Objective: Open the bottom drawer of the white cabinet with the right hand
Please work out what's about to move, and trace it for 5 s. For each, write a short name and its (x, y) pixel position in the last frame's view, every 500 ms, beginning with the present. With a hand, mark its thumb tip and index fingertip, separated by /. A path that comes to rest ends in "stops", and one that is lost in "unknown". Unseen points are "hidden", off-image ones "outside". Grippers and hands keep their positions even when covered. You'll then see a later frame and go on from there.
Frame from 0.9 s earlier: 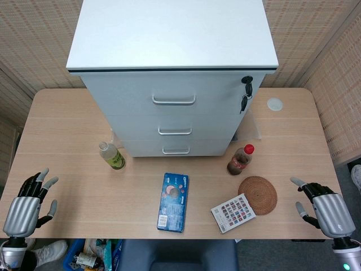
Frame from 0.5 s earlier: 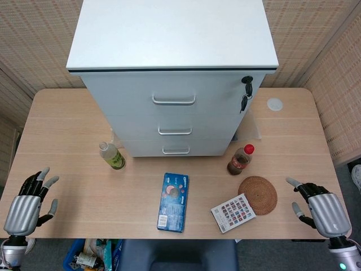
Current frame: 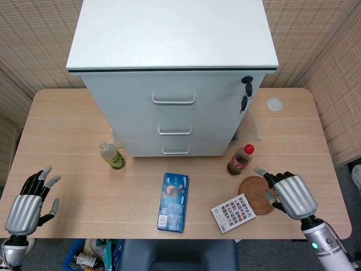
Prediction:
white cabinet drawer: (175, 148) (175, 148) (175, 148) (175, 148) (175, 148) (175, 149) (176, 152) (176, 156) (176, 160) (176, 161) (176, 165)
left robot hand: (58, 199)/(60, 176) (56, 201)/(59, 179) (55, 202)/(58, 180) (54, 203)/(56, 181) stops
right robot hand: (266, 191)/(254, 169) (232, 180)/(217, 158) (206, 172)/(193, 152) (197, 168)/(184, 149) (194, 167)/(182, 149) (193, 170)/(181, 152) (193, 175)/(181, 157) (195, 184)/(182, 166) (197, 192)/(182, 175) (199, 197)/(182, 178) (202, 205)/(183, 185)

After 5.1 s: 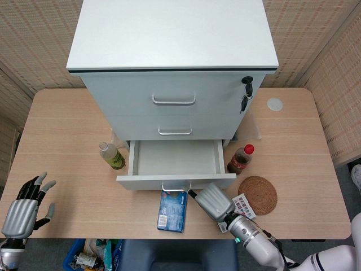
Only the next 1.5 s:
right robot hand: (202, 207)/(183, 187) (212, 212)/(193, 190) (253, 207)/(241, 181) (303, 200)/(298, 173)

